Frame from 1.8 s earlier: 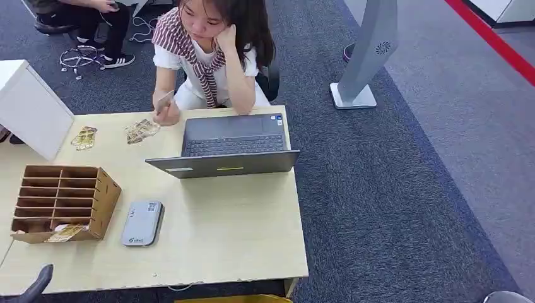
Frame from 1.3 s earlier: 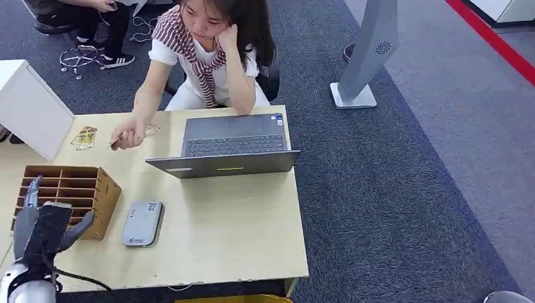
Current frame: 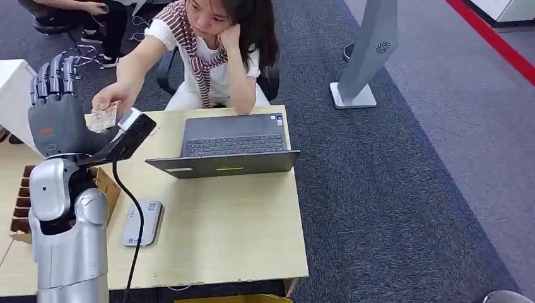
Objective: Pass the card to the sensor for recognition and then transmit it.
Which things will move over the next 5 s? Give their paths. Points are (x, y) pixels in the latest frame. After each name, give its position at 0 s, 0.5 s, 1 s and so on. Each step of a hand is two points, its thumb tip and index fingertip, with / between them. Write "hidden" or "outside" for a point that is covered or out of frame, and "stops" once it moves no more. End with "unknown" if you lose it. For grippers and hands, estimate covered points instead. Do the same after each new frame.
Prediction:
beige printed card: (104, 117) (101, 114) (98, 110) (92, 136) (99, 166) (118, 184) (128, 193) hidden hidden hidden (94, 122)
robot hand: (116, 128)/(73, 57) (110, 117)/(86, 74) (104, 105)/(99, 92) (105, 128)/(106, 121) (110, 159)/(112, 153) (127, 179)/(130, 172) (137, 190)/(139, 184) (143, 201)/(146, 195) (141, 204)/(144, 199) (138, 195)/(140, 190) (115, 146)/(117, 139)
human hand on the left: (104, 105)/(94, 110) (105, 104)/(99, 109) (107, 102)/(103, 107) (149, 118)/(154, 125) (173, 130)/(175, 137) (177, 132)/(177, 139) (179, 133)/(178, 140) (179, 133)/(178, 140) (179, 133)/(178, 140) (177, 133)/(177, 139) (125, 129)/(130, 144)
background person's hand: (105, 5)/(108, 12) (103, 9)/(106, 16) (102, 13)/(105, 20) (103, 15)/(106, 22) (103, 14)/(106, 21) (103, 14)/(106, 21) (104, 15)/(108, 22) (106, 12)/(109, 19) outside outside outside

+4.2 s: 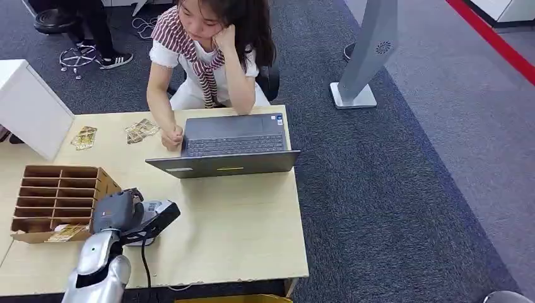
beige printed card: hidden hidden (94, 122) (95, 103) (101, 92) (126, 119) (134, 131) (126, 132) (120, 133) stops
small pile of beige cards: (142, 131) (142, 131) (142, 131) (142, 131) (142, 131) (142, 131) (139, 132) (126, 135) (120, 136) stops
robot hand: (140, 204)/(142, 199) (137, 189)/(139, 183) (100, 117)/(102, 110) (108, 111)/(84, 71) (116, 110)/(72, 46) (122, 134)/(84, 73) (120, 195)/(98, 149) (106, 243)/(97, 204) (79, 263)/(69, 218) (67, 265)/(53, 218) (70, 256)/(52, 211)
human hand on the left: (179, 133)/(178, 140) (176, 132)/(176, 139) (90, 127)/(99, 147) (92, 102)/(94, 118) (99, 87)/(95, 100) (126, 117)/(118, 124) (135, 132)/(126, 137) (166, 124)/(161, 130) (209, 115)/(205, 123) (223, 114)/(219, 124) (224, 115)/(220, 124)

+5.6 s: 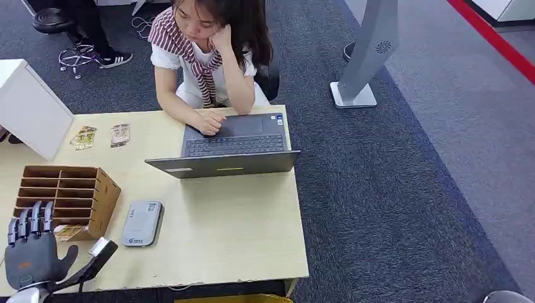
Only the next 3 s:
yellow printed card: (66, 233) (68, 230) (69, 228) (67, 219) (67, 206) (72, 184) (62, 143)
robot hand: (74, 246)/(50, 203) (68, 239)/(54, 213) (62, 232)/(57, 224) (59, 220)/(57, 213) (59, 207)/(60, 200) (62, 186)/(62, 179) (51, 146)/(52, 139)
human hand on the left: (225, 116)/(221, 126) (225, 116)/(221, 126) (225, 116)/(222, 126) (217, 120)/(214, 128) (163, 127)/(164, 143) (90, 144)/(98, 175) (62, 136)/(68, 151)
human hand on the right: (227, 27)/(219, 28) (227, 27)/(219, 28) (227, 27)/(219, 28) (228, 27)/(220, 28) (230, 26)/(222, 28) (237, 26)/(228, 28) (239, 26)/(231, 28)

